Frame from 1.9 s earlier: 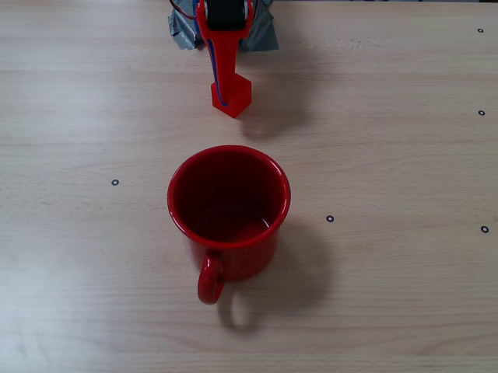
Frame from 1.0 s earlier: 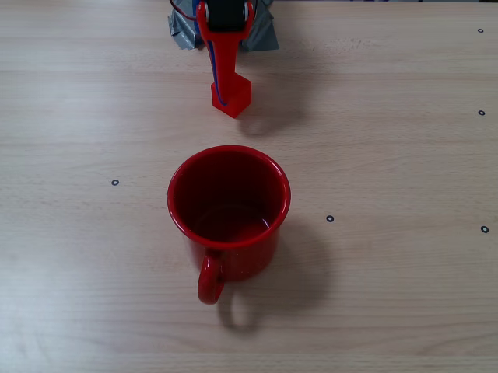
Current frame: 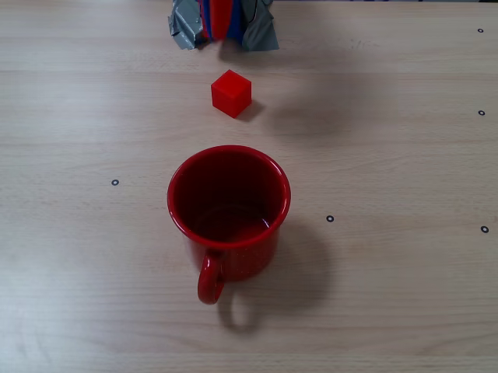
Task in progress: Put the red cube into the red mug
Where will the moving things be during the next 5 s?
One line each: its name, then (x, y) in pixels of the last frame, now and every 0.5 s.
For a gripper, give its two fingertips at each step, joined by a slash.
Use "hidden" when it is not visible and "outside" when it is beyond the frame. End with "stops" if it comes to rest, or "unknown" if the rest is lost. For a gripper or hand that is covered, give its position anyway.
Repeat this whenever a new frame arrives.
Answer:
gripper: (219, 39)/(212, 39) outside (215, 15)/(208, 12) (215, 32)/(207, 29) (214, 48)/(206, 47) (247, 64)/(208, 47) (281, 77)/(210, 47) (284, 96)/(211, 65) (281, 114)/(213, 82) (278, 121)/(214, 87) (249, 113)/(214, 88)

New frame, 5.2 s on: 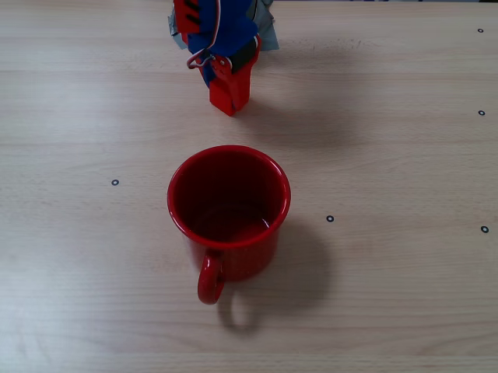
red cube: (230, 92) (226, 75) (222, 53) (218, 33) (230, 43) (243, 142) (240, 194) (234, 226) (231, 238) (228, 241) (227, 239)
gripper: (237, 109)/(214, 88) (232, 94)/(210, 69) (222, 73)/(207, 45) (212, 53)/(206, 24) (223, 61)/(214, 33) (241, 158)/(226, 127) (243, 204)/(224, 164) (245, 228)/(218, 172) (235, 237)/(212, 180) (215, 204)/(212, 190) (190, 113)/(190, 105)

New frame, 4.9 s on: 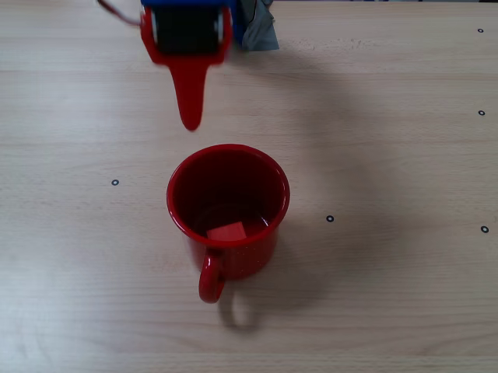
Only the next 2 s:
gripper: (191, 129)/(191, 120) (185, 33)/(185, 30) outside (220, 103)/(218, 104) (225, 100)/(223, 101)

